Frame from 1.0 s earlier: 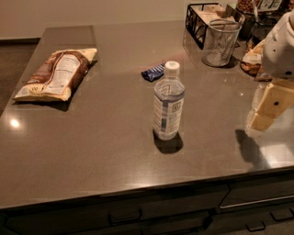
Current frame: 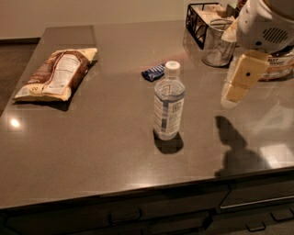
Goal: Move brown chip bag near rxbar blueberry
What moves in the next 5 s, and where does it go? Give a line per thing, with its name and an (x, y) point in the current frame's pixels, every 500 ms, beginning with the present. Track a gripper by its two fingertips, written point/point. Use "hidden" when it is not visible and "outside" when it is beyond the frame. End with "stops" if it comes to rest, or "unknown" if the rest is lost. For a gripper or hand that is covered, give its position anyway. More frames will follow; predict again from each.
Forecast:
robot gripper: (227, 105)/(223, 38) (201, 84)/(198, 22) (178, 65)/(175, 5) (156, 56)/(157, 8) (137, 53)/(142, 8) (120, 54)/(128, 9) (103, 54)/(115, 9) (82, 58)/(105, 18) (67, 66)/(105, 31) (51, 81)/(95, 52) (43, 90)/(85, 63)

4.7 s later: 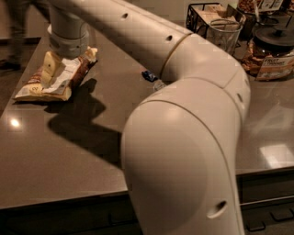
brown chip bag: (58, 75) (57, 76) (57, 76) (58, 75) (59, 74) (72, 70) (85, 65) (97, 60) (108, 56) (119, 56) (126, 63)
robot gripper: (45, 86)/(91, 59) (42, 92)/(83, 65) (38, 97)/(74, 72) (51, 87)/(74, 72) (64, 77)/(73, 73) (75, 70)/(84, 65) (86, 62)/(95, 58) (98, 57)/(106, 52) (111, 53)/(118, 48) (122, 54)/(129, 49) (122, 59)/(138, 49)

